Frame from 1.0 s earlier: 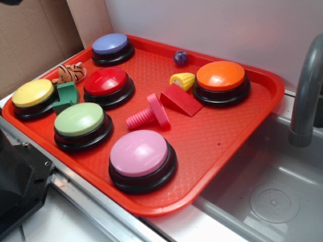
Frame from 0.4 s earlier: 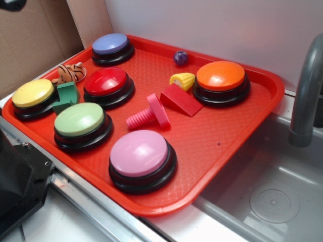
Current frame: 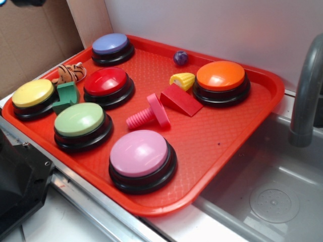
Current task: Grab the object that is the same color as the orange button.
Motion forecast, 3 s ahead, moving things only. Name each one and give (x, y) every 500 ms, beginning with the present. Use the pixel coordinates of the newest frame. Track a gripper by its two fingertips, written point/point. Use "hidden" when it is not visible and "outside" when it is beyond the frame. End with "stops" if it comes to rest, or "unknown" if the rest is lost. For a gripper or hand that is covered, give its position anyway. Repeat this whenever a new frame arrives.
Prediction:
orange striped plush tiger: (70, 74) (70, 74) (70, 74) (70, 74) (72, 74) (64, 67) (55, 33)
robot's right gripper: (7, 7)/(40, 6) (26, 26)/(61, 23) (39, 49)/(72, 41) (61, 71)/(92, 64) (71, 80)/(97, 73) (69, 73)/(90, 67) (64, 36)/(86, 29)

